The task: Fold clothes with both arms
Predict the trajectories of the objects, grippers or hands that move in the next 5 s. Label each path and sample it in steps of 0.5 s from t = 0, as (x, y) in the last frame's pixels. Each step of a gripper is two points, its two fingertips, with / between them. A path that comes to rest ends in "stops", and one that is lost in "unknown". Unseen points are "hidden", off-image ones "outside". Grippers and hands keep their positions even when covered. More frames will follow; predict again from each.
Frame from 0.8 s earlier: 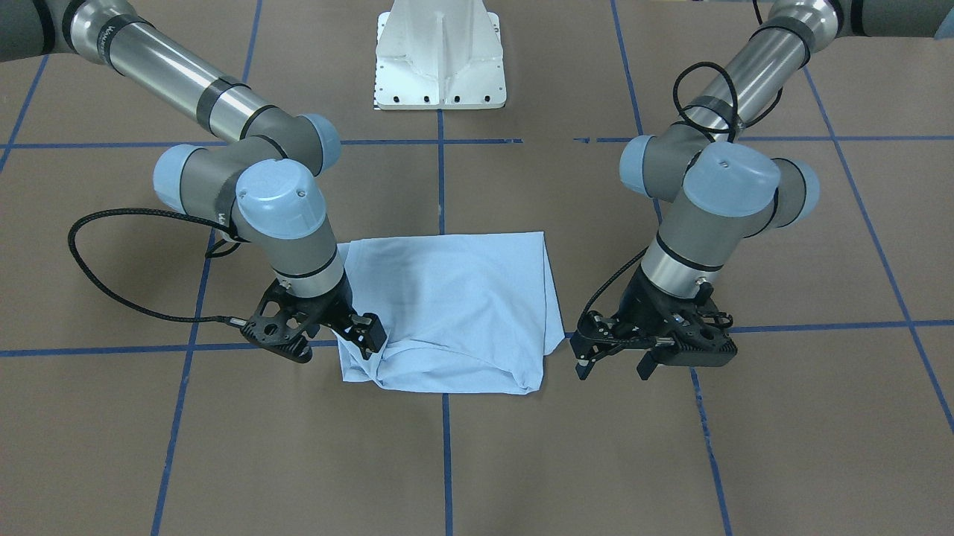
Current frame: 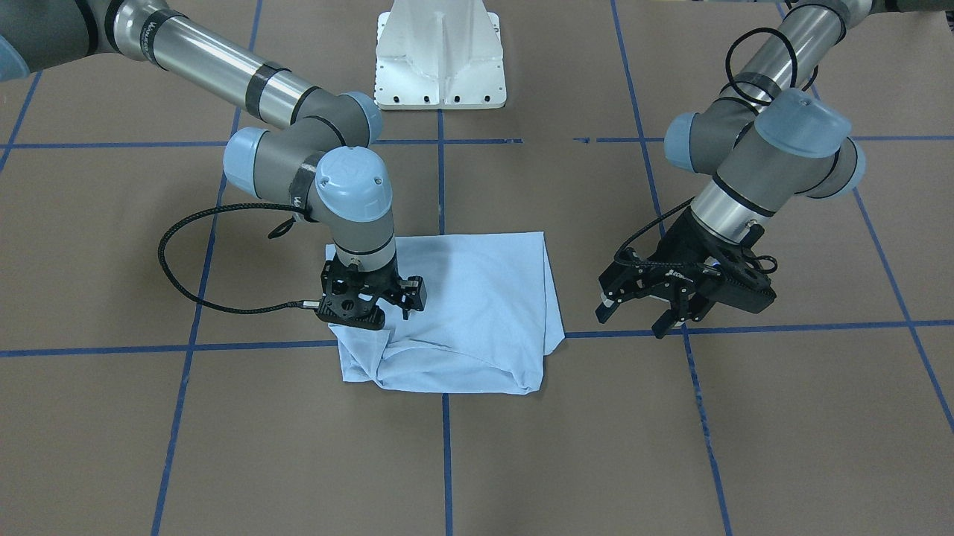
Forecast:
robot's left gripper: (653, 336)/(600, 321) (654, 329)/(602, 313) (652, 326)/(600, 310) (651, 325)/(599, 308) (650, 312)/(597, 293) (652, 305)/(600, 284) (645, 293)/(593, 271) (643, 291)/(592, 269) (656, 284)/(606, 263) (820, 321)/(754, 302) outside
robot's right gripper: (404, 314)/(352, 305) (388, 312)/(336, 304) (375, 324)/(321, 316) (390, 334)/(336, 326) (396, 339)/(341, 331) (387, 345)/(333, 337) (361, 361)/(304, 352) (332, 372)/(274, 365) (301, 383)/(236, 375) (123, 364)/(42, 362) outside

